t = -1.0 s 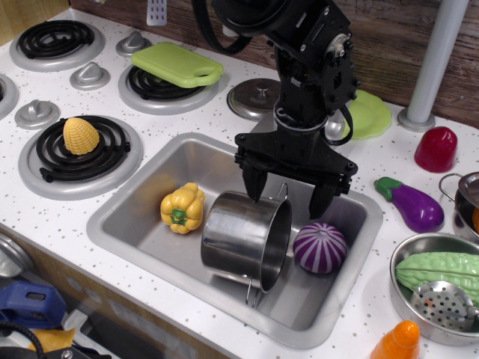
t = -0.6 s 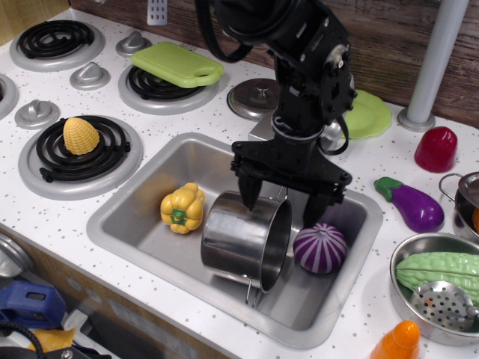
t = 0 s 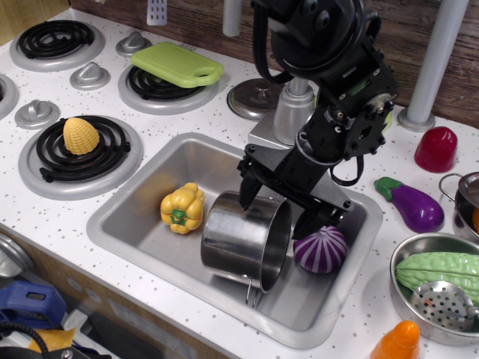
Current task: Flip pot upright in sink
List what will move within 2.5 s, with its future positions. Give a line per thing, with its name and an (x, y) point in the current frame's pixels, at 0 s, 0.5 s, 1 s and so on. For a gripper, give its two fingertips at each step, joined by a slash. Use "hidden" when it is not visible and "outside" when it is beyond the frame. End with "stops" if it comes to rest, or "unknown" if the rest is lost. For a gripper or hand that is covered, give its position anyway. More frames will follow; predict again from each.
stainless steel pot: (246, 241) (246, 241) (245, 241) (241, 238) (267, 248) (253, 243)
black robot gripper: (245, 209)/(296, 239) (236, 209)/(282, 239) (232, 213)/(272, 234) (218, 211)/(243, 222) (225, 225)/(237, 230) (210, 216)/(237, 227)

